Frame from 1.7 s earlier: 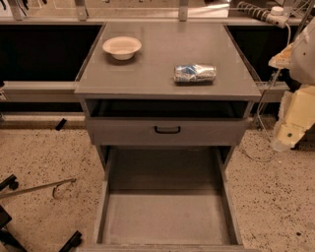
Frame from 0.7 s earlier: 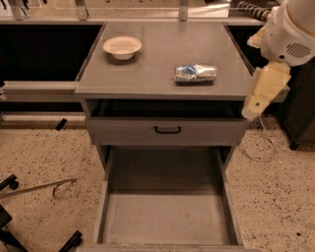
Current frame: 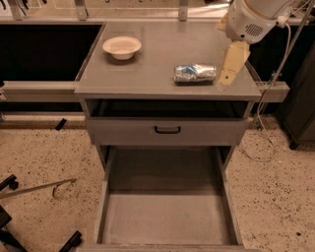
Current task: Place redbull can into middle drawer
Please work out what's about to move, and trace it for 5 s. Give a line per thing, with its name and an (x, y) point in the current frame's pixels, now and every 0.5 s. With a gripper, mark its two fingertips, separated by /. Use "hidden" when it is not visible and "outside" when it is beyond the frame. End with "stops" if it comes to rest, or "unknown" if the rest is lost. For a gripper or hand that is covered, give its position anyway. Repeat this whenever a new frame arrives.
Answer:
silver and blue Red Bull can: (195, 73) (195, 73) (195, 73) (195, 73) (195, 73) (195, 73) (195, 73) (195, 73) (194, 73) (200, 63) (206, 53)
robot gripper with yellow fingers: (221, 88)/(217, 27) (217, 83)/(214, 22) (211, 80)/(210, 21) (204, 80)/(206, 26) (198, 83)/(205, 34) (191, 88)/(198, 46) (187, 86)/(192, 54) (186, 81)/(189, 60) (186, 76)/(189, 62) (190, 67)/(194, 51) (195, 57)/(200, 41)

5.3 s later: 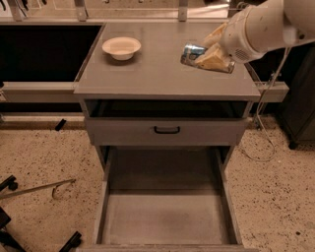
silver and blue Red Bull can: (208, 59) (205, 90) (198, 127) (197, 136) (194, 163) (191, 184) (190, 191) (189, 192) (189, 190) (187, 190) (184, 194)
robot gripper with yellow fingers: (195, 62)/(203, 42) (191, 94)/(198, 75) (185, 130)/(192, 114) (184, 139)/(192, 123) (183, 165)/(191, 151) (182, 187)/(189, 173) (181, 194)/(188, 181) (181, 194)/(188, 182) (181, 191)/(188, 181) (180, 191)/(187, 181) (178, 195)/(185, 185)

